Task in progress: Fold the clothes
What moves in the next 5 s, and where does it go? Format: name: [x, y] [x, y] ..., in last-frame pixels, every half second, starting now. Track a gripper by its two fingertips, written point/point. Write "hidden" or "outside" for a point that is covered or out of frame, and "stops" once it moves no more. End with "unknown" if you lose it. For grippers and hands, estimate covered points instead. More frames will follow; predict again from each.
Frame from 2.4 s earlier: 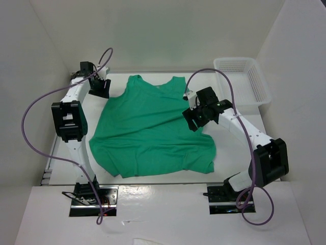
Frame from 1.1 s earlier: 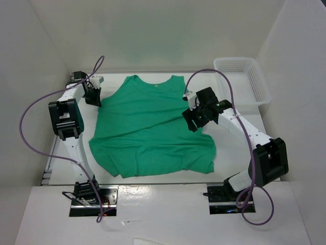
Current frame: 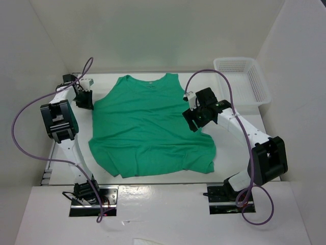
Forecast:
green tank top: [149, 129] [149, 129] [149, 129] [149, 129] [149, 128] [151, 127] [152, 124] stops
robot's left gripper: [91, 108]/[93, 108] [86, 94]/[96, 96] [101, 115]/[111, 117] [101, 130]/[113, 133] [99, 128]/[112, 132] [101, 115]/[114, 118] [100, 103]/[114, 105] [98, 135]/[112, 139] [100, 139]/[113, 142] [94, 141]/[107, 146] [90, 139]/[102, 146]
robot's right gripper: [190, 129]/[200, 121] [186, 114]/[197, 107] [185, 121]/[196, 115] [184, 130]/[196, 124] [186, 128]/[198, 122] [188, 115]/[201, 110] [188, 109]/[201, 104] [193, 124]/[207, 119] [193, 133]/[207, 127] [194, 136]/[208, 131] [195, 131]/[208, 125]

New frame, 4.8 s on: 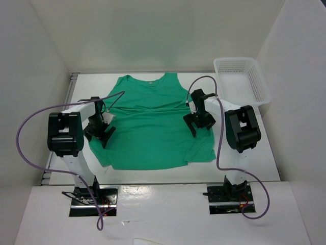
green tank top: [151, 125] [151, 118] [152, 113] [153, 112] [153, 112] [153, 112] [154, 111] stops
robot's left gripper: [91, 141]/[104, 147] [90, 132]/[102, 138] [93, 115]/[106, 120] [87, 128]/[100, 129] [96, 135]/[105, 134] [102, 140]/[105, 139] [99, 131]/[99, 131] [118, 123]/[125, 126] [107, 125]/[117, 127] [107, 135]/[114, 133] [113, 133]/[118, 131]
robot's right gripper: [194, 136]/[208, 129] [195, 124]/[209, 118] [195, 117]/[209, 111] [197, 111]/[212, 105] [198, 121]/[213, 116] stops

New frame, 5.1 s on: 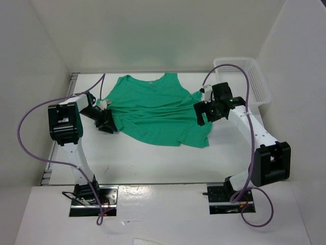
robot's left gripper: [114, 132]/[117, 130] [111, 126]/[111, 126] [93, 109]/[93, 109] [93, 98]/[93, 98] [114, 108]/[119, 109] [100, 119]/[106, 117] [101, 118]/[105, 115] [103, 118]/[106, 114] [104, 116]/[107, 113] [106, 114]/[106, 113] [101, 112]/[101, 112]

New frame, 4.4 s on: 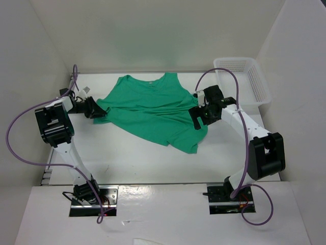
robot's left gripper: [105, 114]/[107, 113] [103, 113]/[103, 113] [99, 114]/[99, 114] [96, 124]/[96, 124] [94, 130]/[95, 130] [89, 136]/[96, 134] [92, 138]/[100, 137] [95, 139]/[103, 138] [99, 136]/[106, 135] [96, 124]/[104, 123] [92, 116]/[100, 116]
robot's right gripper: [195, 128]/[210, 121] [195, 128]/[209, 121] [195, 128]/[209, 121] [193, 133]/[206, 125] [193, 135]/[206, 127] stops

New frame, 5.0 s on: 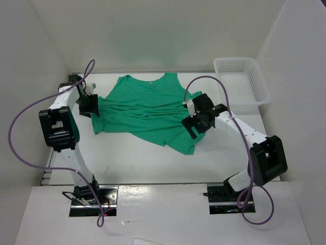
robot's left gripper: [92, 117]/[100, 116] [93, 128]/[98, 127] [92, 130]/[97, 129] [91, 132]/[98, 130] [93, 131]/[100, 129] [96, 131]/[101, 129] [99, 130]/[100, 130] [95, 128]/[95, 128] stops
robot's right gripper: [192, 136]/[205, 127] [191, 137]/[204, 127] [191, 137]/[204, 127] [191, 137]/[204, 127] [191, 137]/[204, 127] [191, 138]/[204, 128] [191, 138]/[204, 128] [190, 142]/[203, 132] [187, 144]/[197, 137] [189, 152]/[198, 146] [189, 152]/[197, 146]

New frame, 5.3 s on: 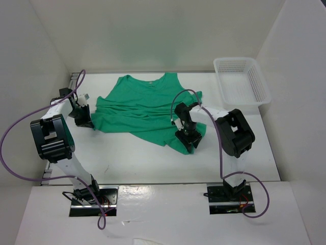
green tank top: [151, 112] [151, 112] [154, 108] [154, 109] [152, 104] [149, 101] [150, 104] [152, 110] [154, 113] [155, 118] [155, 120]
robot's left gripper: [93, 127]/[93, 127] [93, 127]/[93, 127] [94, 126]/[94, 126] [94, 127]/[94, 127] [85, 111]/[85, 111] [73, 103]/[73, 103] [66, 105]/[66, 105] [64, 113]/[64, 113] [66, 117]/[66, 117] [69, 125]/[69, 125] [70, 125]/[70, 125]
robot's right gripper: [189, 152]/[195, 148] [195, 148]/[195, 148] [216, 127]/[217, 127] [216, 129]/[217, 128] [220, 111]/[220, 111] [227, 102]/[228, 101] [235, 100]/[236, 100] [236, 110]/[236, 110] [236, 116]/[236, 116] [235, 122]/[235, 122] [233, 123]/[233, 123]

